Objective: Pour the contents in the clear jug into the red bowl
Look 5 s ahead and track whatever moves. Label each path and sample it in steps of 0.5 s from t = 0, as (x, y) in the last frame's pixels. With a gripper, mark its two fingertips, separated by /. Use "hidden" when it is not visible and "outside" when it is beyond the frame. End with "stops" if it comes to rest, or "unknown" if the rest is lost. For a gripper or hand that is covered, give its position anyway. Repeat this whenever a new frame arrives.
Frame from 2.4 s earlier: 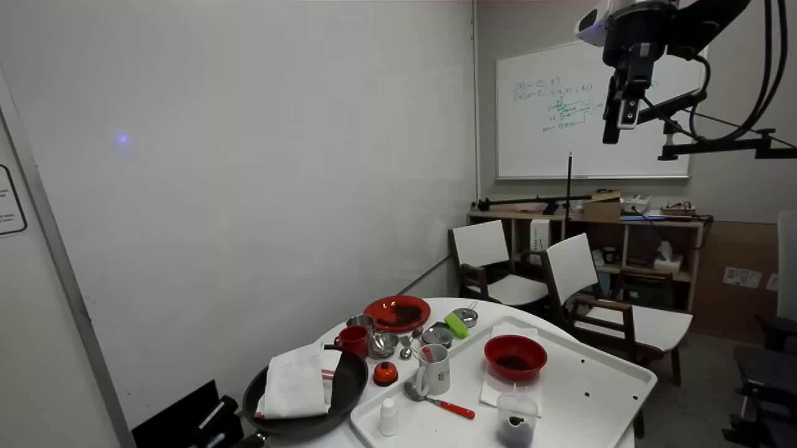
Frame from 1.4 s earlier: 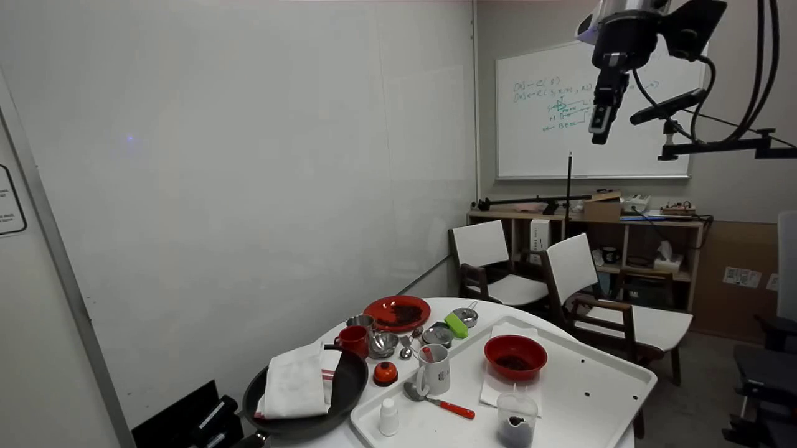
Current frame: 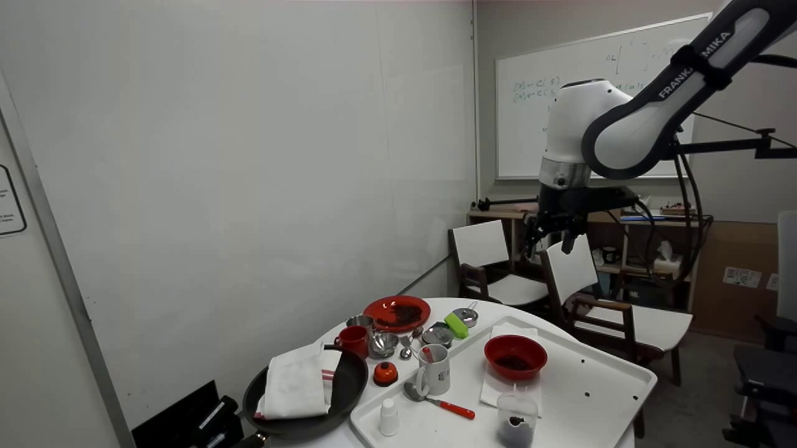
gripper: (563, 253)/(529, 259) (568, 260)/(533, 265) (572, 292)/(533, 294) (567, 336)/(528, 341) (564, 358)/(527, 367) (553, 359)/(517, 367) (547, 360)/(511, 367) (544, 368)/(507, 375) (535, 375)/(498, 383) (535, 376)/(498, 384) (539, 386)/(501, 391)

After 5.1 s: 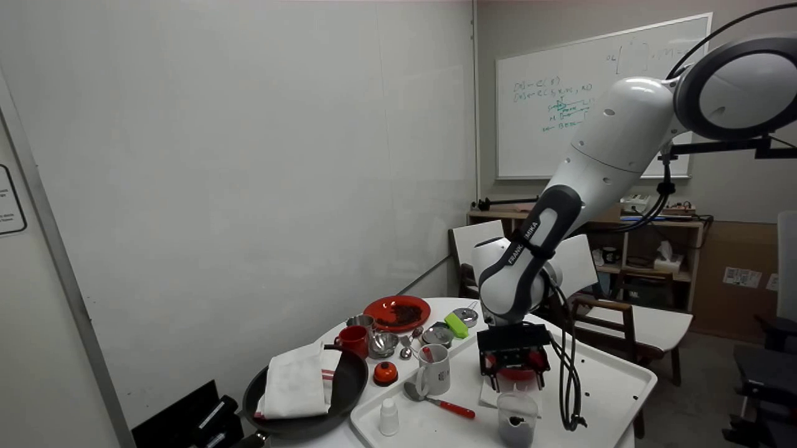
clear plastic jug: (517, 419) (516, 419) (514, 420) (517, 419) (527, 400) (526, 372) (525, 344) (522, 326) (517, 324) (516, 317) (519, 312)
gripper: (539, 389)/(500, 391) (532, 393)/(502, 392) (523, 396)/(512, 395) (520, 398)/(509, 399) (528, 379)/(517, 381) (528, 345)/(519, 348) (527, 312)/(518, 315) (522, 308)/(513, 310) (520, 306)/(511, 308) (520, 296)/(511, 298) (524, 294)/(515, 295)

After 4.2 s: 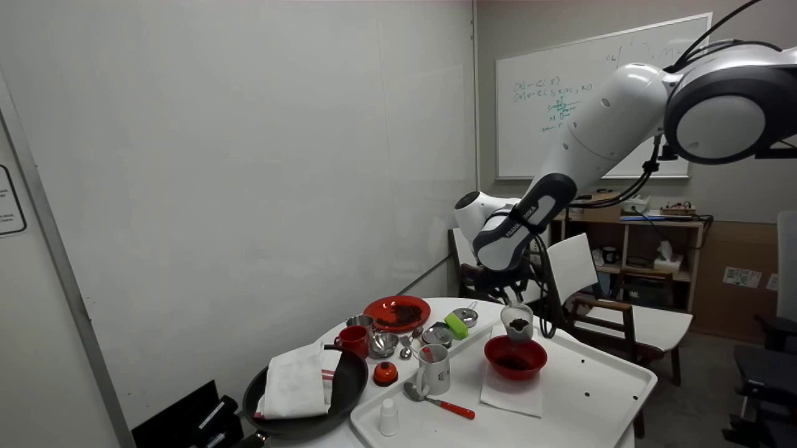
clear plastic jug: (517, 321) (516, 314) (522, 311) (529, 308) (532, 307) (534, 306) (527, 313) (519, 320) (516, 325) (512, 331) (512, 334)
gripper: (520, 302)/(511, 304) (520, 294)/(511, 296) (527, 294)/(519, 295) (532, 288)/(523, 288) (538, 281)/(529, 281) (535, 286)/(526, 286) (529, 290)/(521, 290) (525, 288)/(517, 287) (522, 281)/(514, 281) (520, 277)/(512, 276) (520, 273)/(512, 273)

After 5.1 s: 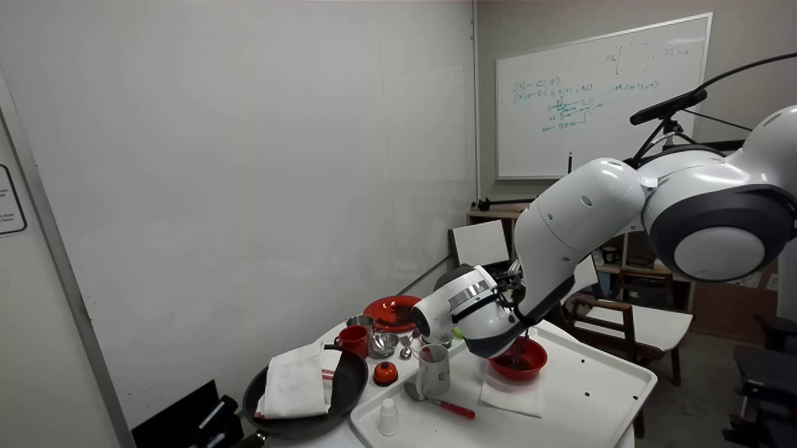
clear plastic jug: (512, 335) (512, 337) (511, 338) (511, 339) (511, 340) (512, 342) (517, 341) (513, 331) (506, 317) (502, 306) (507, 313)
gripper: (519, 273)/(512, 272) (518, 271)/(510, 270) (518, 269)/(510, 269) (517, 268)/(509, 267) (511, 279)/(504, 279) (513, 298)/(506, 299) (517, 316)/(509, 319) (515, 317)/(508, 320) (505, 294)/(498, 297) (502, 285)/(494, 289) (500, 290)/(493, 296)

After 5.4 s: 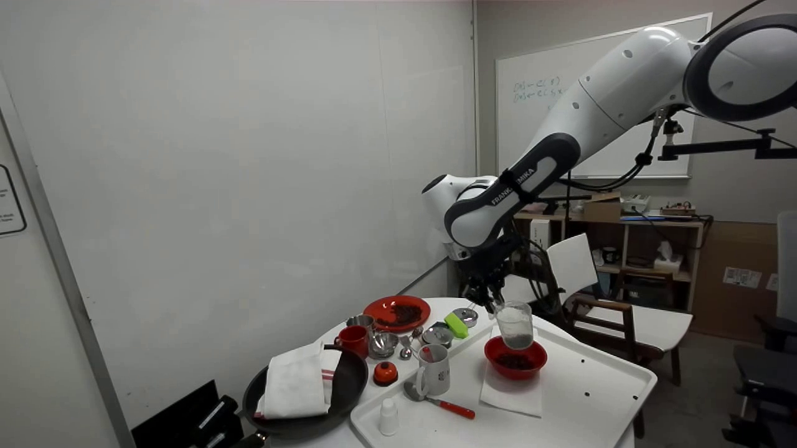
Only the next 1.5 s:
clear plastic jug: (514, 325) (519, 357) (526, 386) (533, 414)
gripper: (501, 305)/(494, 311) (499, 340)/(494, 349) (502, 372)/(498, 380) (511, 394)/(507, 403)

